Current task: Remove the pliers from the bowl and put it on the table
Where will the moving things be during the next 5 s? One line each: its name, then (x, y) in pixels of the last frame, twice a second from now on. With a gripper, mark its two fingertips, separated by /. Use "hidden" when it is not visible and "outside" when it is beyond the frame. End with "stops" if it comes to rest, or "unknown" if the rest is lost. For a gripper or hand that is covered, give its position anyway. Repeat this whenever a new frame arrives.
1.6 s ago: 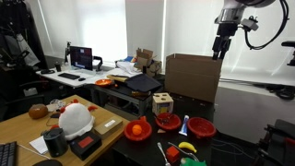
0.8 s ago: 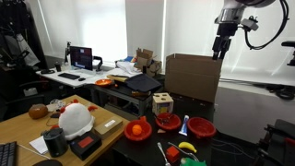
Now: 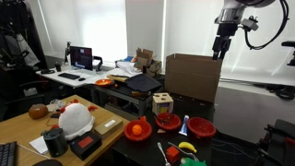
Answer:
gripper: (221, 59)/(215, 60) (221, 59)/(215, 60) (219, 62)/(213, 63) (207, 73)/(200, 74) (191, 90)/(185, 92) (181, 101)/(174, 104) (171, 109)/(166, 114) (171, 104)/(166, 110) (173, 106)/(171, 112) (171, 110)/(173, 116) (172, 113)/(175, 119)

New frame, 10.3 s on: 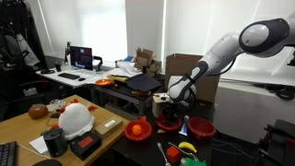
pliers: (164, 120) (165, 121) (165, 119) (164, 113) (164, 107) (166, 109) (169, 116) (173, 131) (177, 145) (177, 143) (175, 138)
gripper: (166, 122)/(170, 126) (167, 123)/(168, 125) (166, 122)/(167, 123) (163, 114)/(165, 116) (166, 110)/(167, 111) (169, 107)/(170, 108) (171, 117)/(172, 118) (174, 135)/(175, 136) (177, 147)/(179, 149) (177, 146)/(178, 147) (175, 140)/(175, 142)

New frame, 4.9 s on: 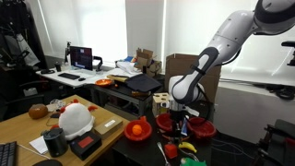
pliers: (175, 139) (172, 135) (171, 137) (172, 138) (173, 139) (173, 141) (174, 144) stops
gripper: (175, 141)/(176, 143) (173, 136)/(174, 138) (173, 139)/(174, 141) (174, 140)/(174, 143) (173, 138)/(174, 140) (171, 140)/(172, 142) (169, 132)/(171, 140) (169, 126)/(171, 136) (171, 112)/(172, 119) (171, 100)/(171, 105) (177, 83)/(175, 88)

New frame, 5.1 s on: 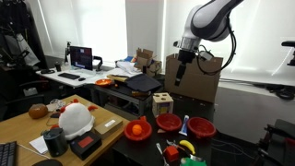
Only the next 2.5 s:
gripper: (178, 82)/(176, 86) (189, 68)/(187, 72) (201, 56)/(196, 59) (206, 50)/(198, 52) (210, 49)/(201, 50) (212, 48)/(203, 49)

